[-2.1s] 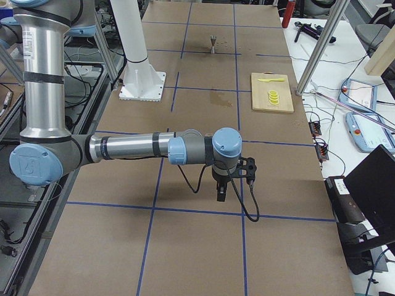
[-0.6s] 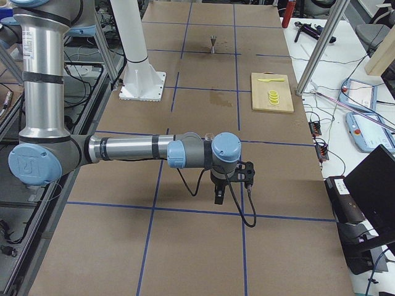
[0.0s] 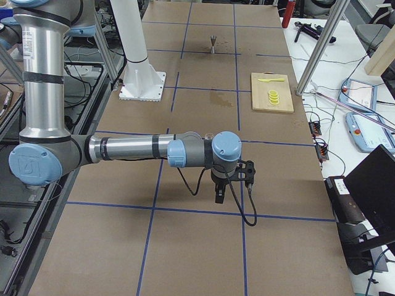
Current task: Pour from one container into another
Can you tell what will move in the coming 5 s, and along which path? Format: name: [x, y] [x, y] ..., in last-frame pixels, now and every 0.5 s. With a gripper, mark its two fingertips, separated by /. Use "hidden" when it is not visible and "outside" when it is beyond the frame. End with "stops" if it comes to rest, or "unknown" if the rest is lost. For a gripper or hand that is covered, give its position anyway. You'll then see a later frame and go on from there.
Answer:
robot's left gripper: outside/[225, 2] [231, 4]/[226, 5] [231, 18]/[226, 21] [225, 25]/[220, 28] [218, 31]/[215, 35] [216, 29]/[213, 34] [210, 34]/[208, 40] [208, 38]/[207, 44] [210, 42]/[209, 48] stops

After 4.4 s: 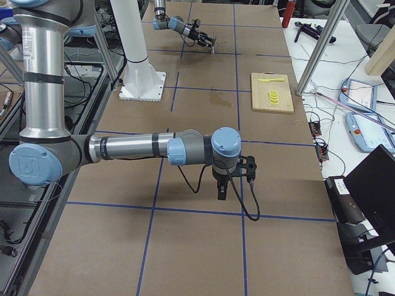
steel jigger: [213, 44] [213, 44] [213, 44] [213, 44] [213, 44] [213, 44] [213, 45] [215, 48] [216, 51] [216, 53] [217, 55]
robot's left gripper: [211, 43]/[210, 48] [212, 44]/[211, 49] [213, 45]/[212, 50] [214, 45]/[213, 50] [215, 46]/[214, 50] [215, 47]/[215, 49] [215, 47]/[215, 48] [217, 49]/[217, 51] [218, 54]/[218, 55] [219, 59]/[218, 61] [219, 60]/[219, 62]
robot's right gripper: [222, 175]/[221, 196] [223, 174]/[222, 195] [223, 174]/[223, 195] [223, 173]/[223, 195] [223, 173]/[223, 195] [224, 173]/[223, 194] [225, 168]/[225, 189] [225, 156]/[227, 176] [222, 148]/[227, 167] [218, 132]/[220, 149] [209, 119]/[211, 135]

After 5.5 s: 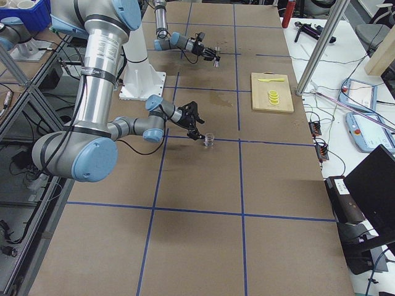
robot's right gripper: [204, 124]/[205, 138] [204, 127]/[204, 140] [207, 131]/[206, 144] [208, 134]/[207, 146] [208, 136]/[208, 147] [209, 136]/[208, 147] [209, 136]/[209, 147] [211, 135]/[210, 146] stops

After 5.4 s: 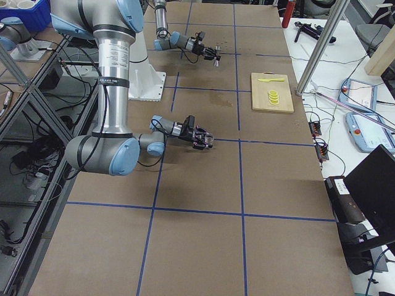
steel jigger: [217, 57] [217, 57] [216, 57] [215, 61] [214, 66] [212, 71] [211, 74] stops
small clear glass cup: [209, 140] [211, 129] [213, 119] [214, 105] [215, 90] [216, 75] [216, 66] [215, 63] [213, 63] stops
robot's left gripper: [219, 60]/[219, 61] [219, 59]/[219, 61] [219, 60]/[218, 61] [218, 62]/[218, 64] [217, 68]/[215, 70] [216, 76]/[215, 78] [214, 78]/[212, 80] stops
robot's right gripper: [213, 139]/[213, 147] [214, 138]/[213, 145] [217, 121]/[217, 128] [219, 97]/[220, 103] [219, 84]/[221, 89] [219, 73]/[220, 77] [218, 68]/[220, 72] [218, 63]/[220, 66] [216, 64]/[218, 66] [213, 65]/[216, 67] [212, 64]/[215, 65]

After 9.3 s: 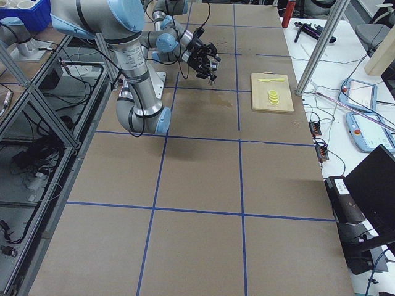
steel jigger: [212, 76] [212, 75] [212, 71] [215, 61] [215, 50] [215, 40] [215, 37] [214, 39] [212, 41] [211, 42] [210, 44]
small clear glass cup: [214, 64] [214, 63] [215, 64] [215, 67] [214, 80] [212, 101] [212, 105] stops
robot's left gripper: [215, 80]/[213, 82] [215, 79]/[213, 81] [216, 77]/[214, 79] [217, 67]/[216, 69] [218, 53]/[217, 54] [217, 43]/[216, 45] [216, 40]/[216, 42] [216, 41]/[215, 43] [214, 44]/[213, 45] [213, 46]/[212, 47] [212, 46]/[211, 48]
robot's right gripper: [215, 67]/[220, 62] [216, 66]/[221, 61] [217, 64]/[222, 61] [218, 66]/[220, 68] [217, 79]/[219, 83] [215, 101]/[217, 106] [215, 106]/[216, 112] stops

